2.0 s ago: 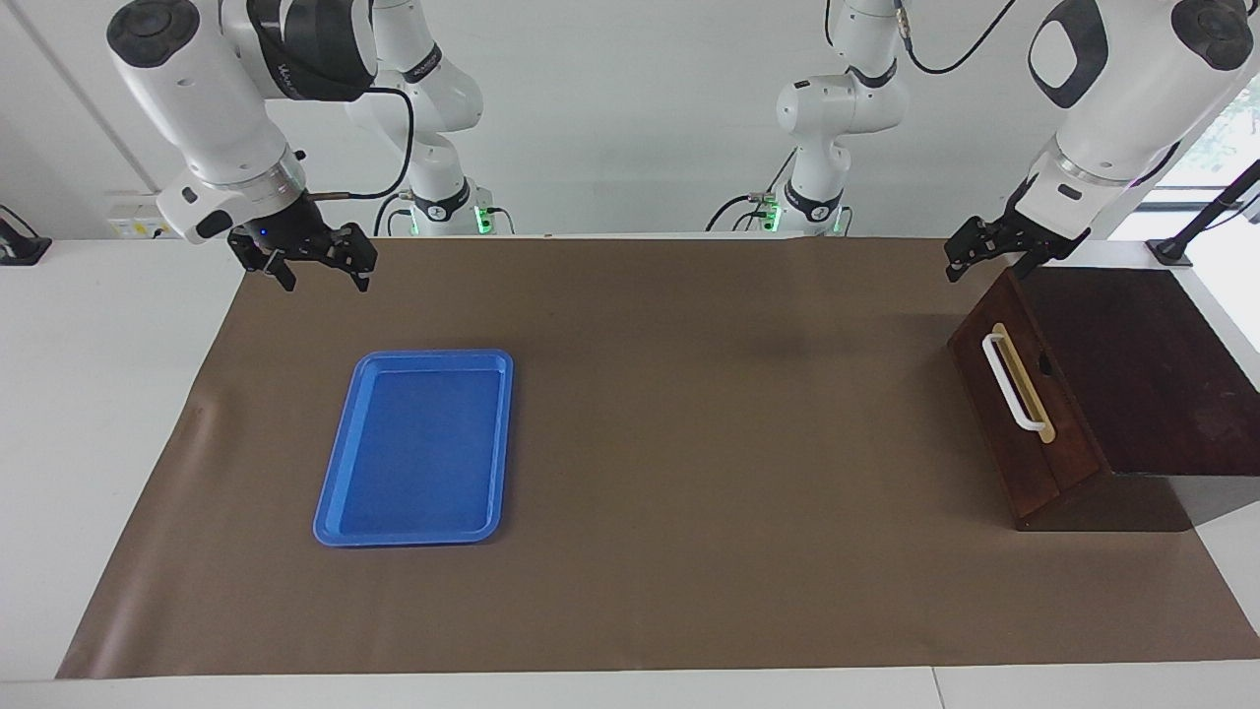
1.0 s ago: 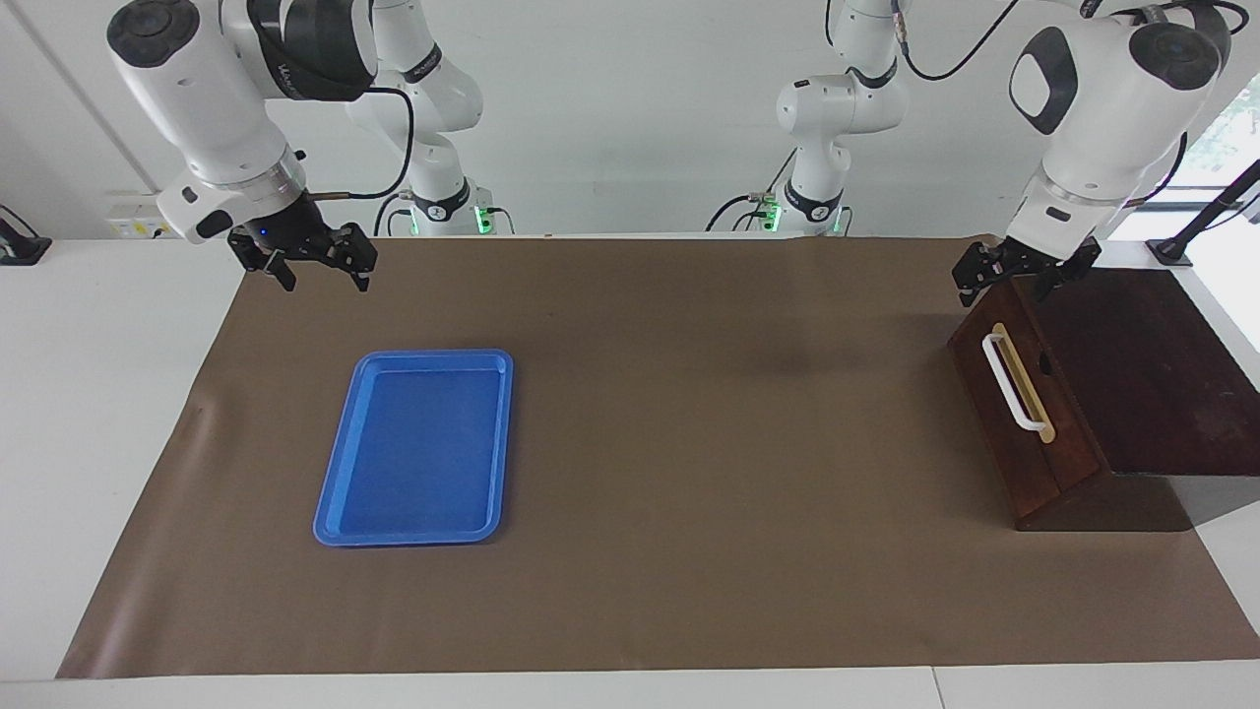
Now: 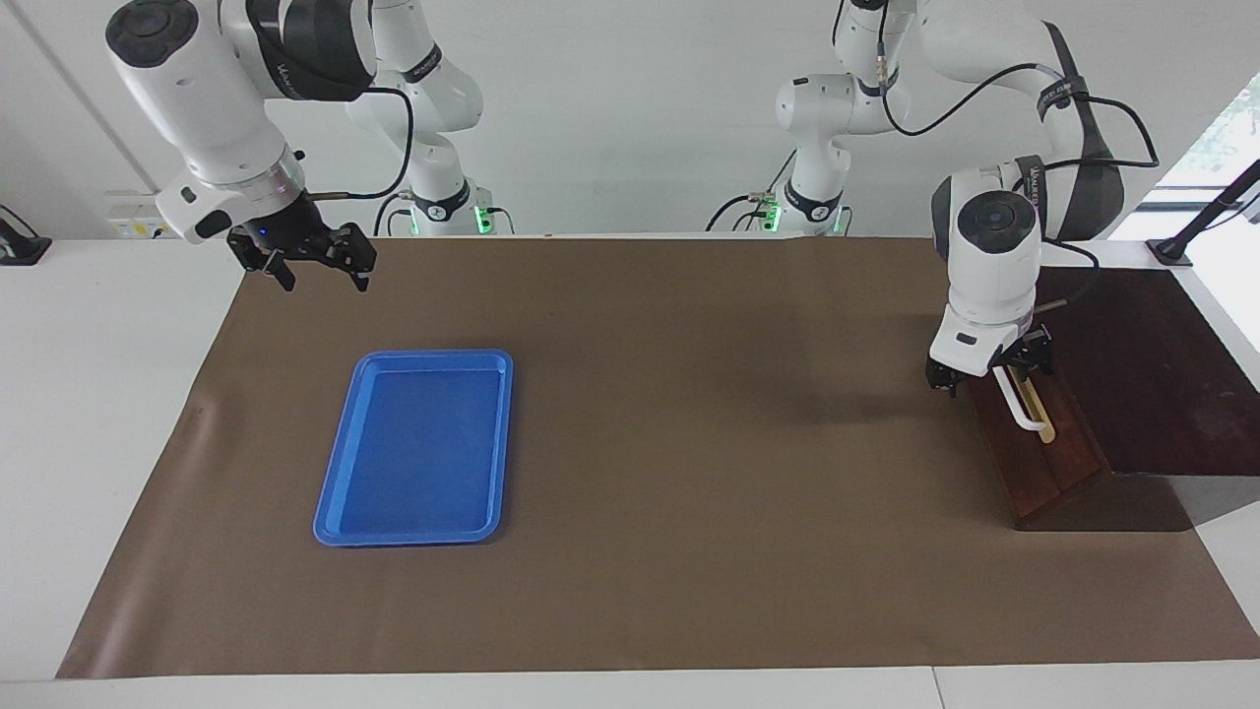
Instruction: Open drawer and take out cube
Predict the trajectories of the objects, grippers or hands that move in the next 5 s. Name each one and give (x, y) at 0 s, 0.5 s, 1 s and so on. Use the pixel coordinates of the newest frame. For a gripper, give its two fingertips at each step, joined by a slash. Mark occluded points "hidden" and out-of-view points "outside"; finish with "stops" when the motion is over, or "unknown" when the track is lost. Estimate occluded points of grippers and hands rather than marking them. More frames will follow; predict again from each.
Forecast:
wooden drawer with white handle: (1079, 394) (1079, 394) (1077, 394) (1052, 394) (1019, 396) (990, 396) stops
yellow cube: hidden hidden hidden (1047, 374) (1015, 374) (986, 374) stops
robot's left gripper: (956, 392)/(1021, 377) (959, 397)/(1022, 383) (952, 408)/(1014, 392) (924, 413)/(985, 398) (889, 414)/(949, 399) (859, 411)/(918, 396) (859, 401)/(918, 383) (920, 389)/(966, 356) (1031, 389)/(1028, 336) (1029, 396)/(1007, 346) (1012, 399)/(989, 350)

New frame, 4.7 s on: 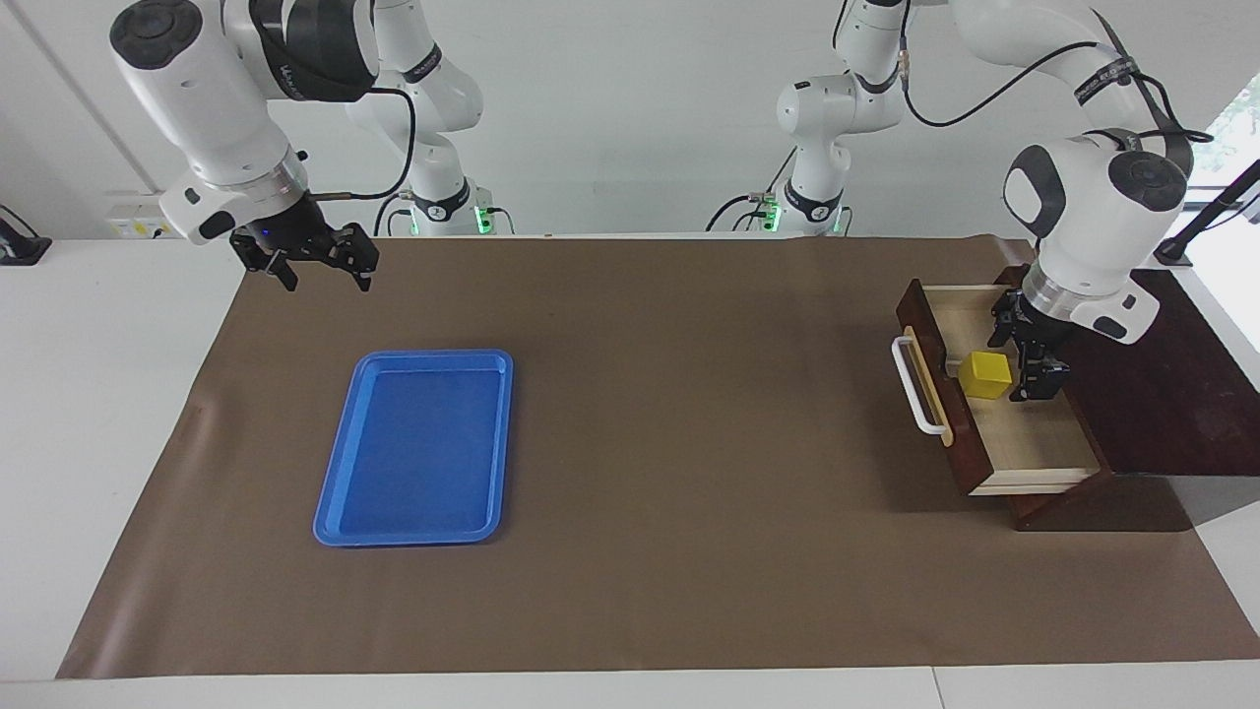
yellow cube: (986, 374) (986, 374) (986, 374) (985, 375) (988, 375) (992, 367) (955, 355) (853, 356) (772, 355) (734, 360) (726, 362)
robot's left gripper: (1021, 397)/(999, 348) (1014, 398)/(989, 350) (1023, 398)/(995, 351) (1019, 399)/(992, 356) (1013, 394)/(996, 366) (1033, 385)/(1014, 356) (987, 374)/(970, 342) (882, 372)/(862, 342) (805, 373)/(786, 344) (752, 376)/(734, 348) (756, 378)/(737, 351)
robot's right gripper: (296, 286)/(364, 286) (294, 285)/(362, 285) (292, 284)/(361, 284) (300, 277)/(361, 292) (310, 272)/(356, 303) (401, 303)/(426, 345) (503, 321)/(510, 372) (569, 307)/(573, 359) (588, 341)/(599, 394) (622, 365)/(639, 418) (638, 357)/(656, 410)

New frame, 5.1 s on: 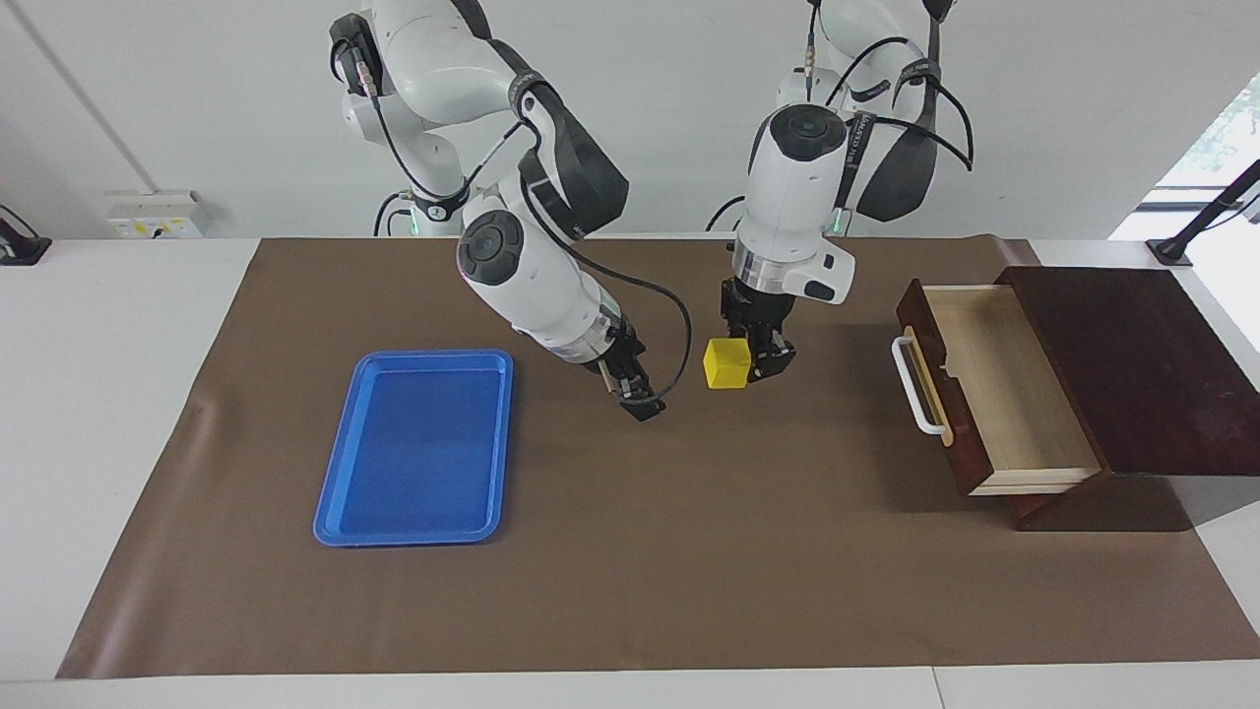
yellow cube: (727, 362) (727, 362) (727, 362) (728, 362) (728, 362) (728, 364) (726, 367) (708, 380) (612, 418) (483, 437) (413, 429)
robot's left gripper: (756, 378)/(737, 351) (756, 379)/(738, 351) (756, 379)/(738, 352) (756, 379)/(738, 352) (756, 379)/(738, 352) (756, 379)/(738, 352) (756, 380)/(738, 353) (813, 397)/(780, 349) (905, 410)/(874, 360) (938, 409)/(910, 357) (959, 407)/(934, 356)
robot's right gripper: (641, 355)/(659, 408) (663, 347)/(681, 400) (693, 338)/(709, 390) (702, 338)/(716, 390) (717, 333)/(730, 384) (720, 348)/(729, 381) (721, 351)/(729, 381) (711, 359)/(718, 389) (603, 415)/(606, 448) (468, 425)/(467, 459) (414, 415)/(409, 447)

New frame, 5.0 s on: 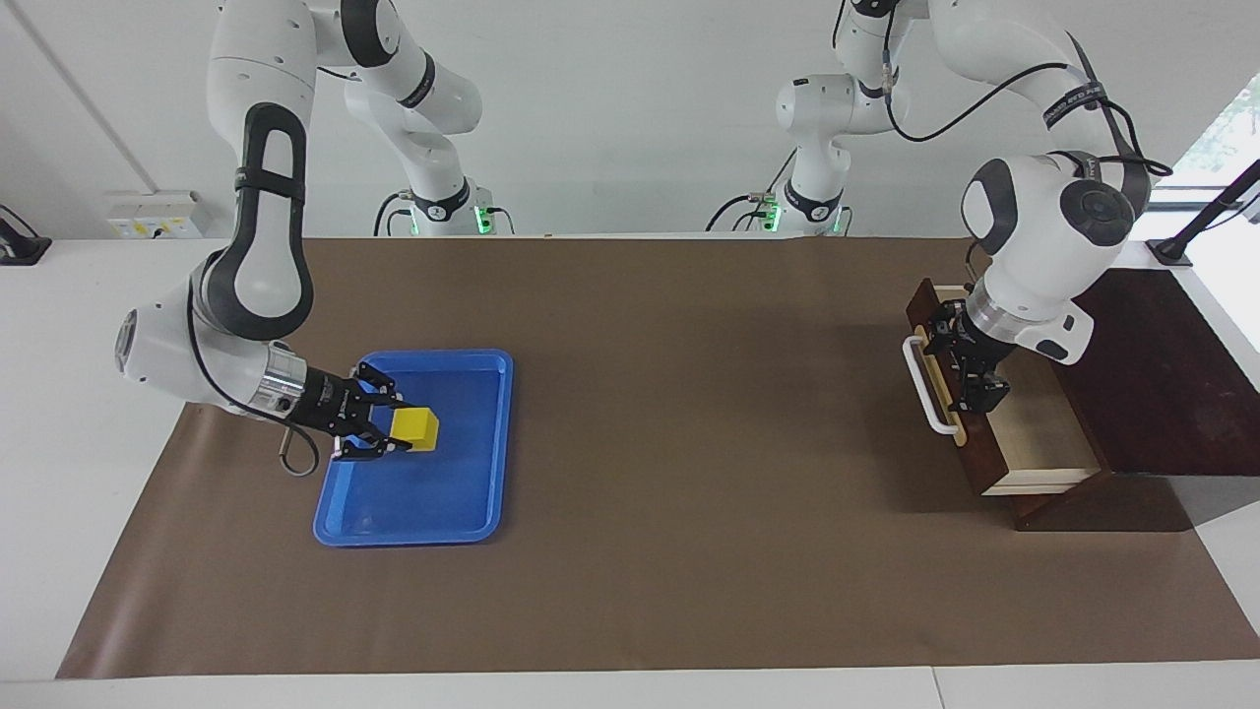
wooden drawer with white handle: (1002, 396) (1048, 394) (1070, 394) stops
robot's left gripper: (958, 407)/(934, 356) (1009, 406)/(984, 355) (1045, 401)/(1019, 351) (1025, 404)/(1004, 353) (991, 371)/(991, 322) (967, 311)/(1008, 281) (946, 287)/(1002, 272) (937, 278)/(998, 270) (941, 273)/(1002, 265) (944, 281)/(1006, 273) (954, 282)/(1015, 274)
robot's right gripper: (414, 414)/(410, 447) (416, 412)/(412, 443) (419, 408)/(415, 437) (419, 406)/(416, 435) (412, 395)/(406, 441) (388, 352)/(386, 401) (340, 304)/(362, 340) (290, 270)/(346, 284) (288, 269)/(351, 273) (274, 267)/(342, 268) (284, 266)/(353, 265)

